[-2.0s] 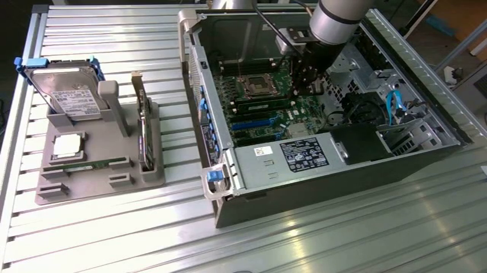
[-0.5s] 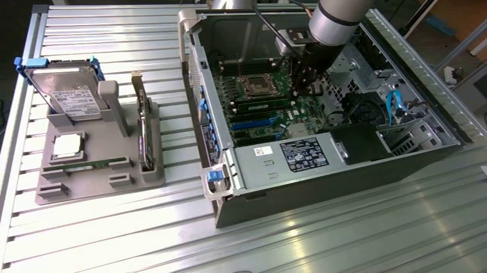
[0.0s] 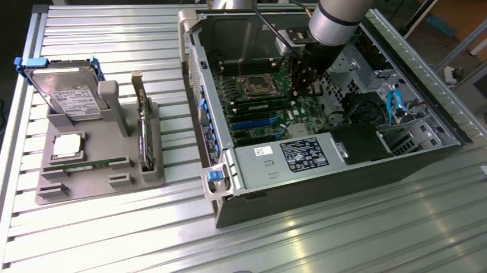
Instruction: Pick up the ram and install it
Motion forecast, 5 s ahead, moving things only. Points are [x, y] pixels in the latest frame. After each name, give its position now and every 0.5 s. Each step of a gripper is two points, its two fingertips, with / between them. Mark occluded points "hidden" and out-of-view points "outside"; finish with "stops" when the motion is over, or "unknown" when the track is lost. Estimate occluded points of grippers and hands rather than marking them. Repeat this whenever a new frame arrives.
gripper: [294, 93]/[294, 93] [294, 93]/[294, 93] [293, 93]/[294, 94] [293, 94]/[293, 94] [293, 94]/[293, 94] [294, 92]/[294, 92] [294, 91]/[294, 92] [292, 92]/[293, 92] [282, 93]/[282, 93] [268, 95]/[268, 95] [267, 95]/[267, 95]

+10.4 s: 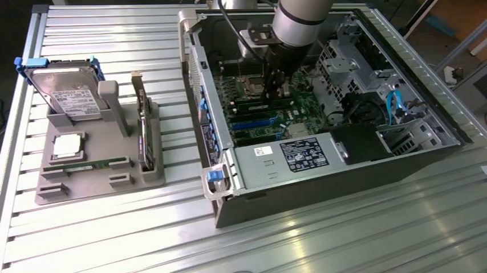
gripper: [267, 95]/[267, 95] [267, 95]/[267, 95] [264, 95]/[264, 95] [255, 96]/[255, 96] [248, 97]/[249, 97] [246, 97]/[246, 97] stops

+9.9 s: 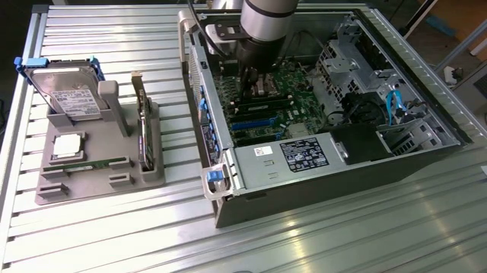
gripper: [245, 94]/[245, 95] [246, 92]/[246, 92] [246, 90]/[246, 90] [247, 88]/[247, 88] [247, 86]/[247, 86] [248, 85]/[248, 85] [248, 82]/[249, 82] [249, 79]/[249, 80] [249, 79]/[249, 79] [259, 78]/[259, 78] [269, 77]/[269, 77]

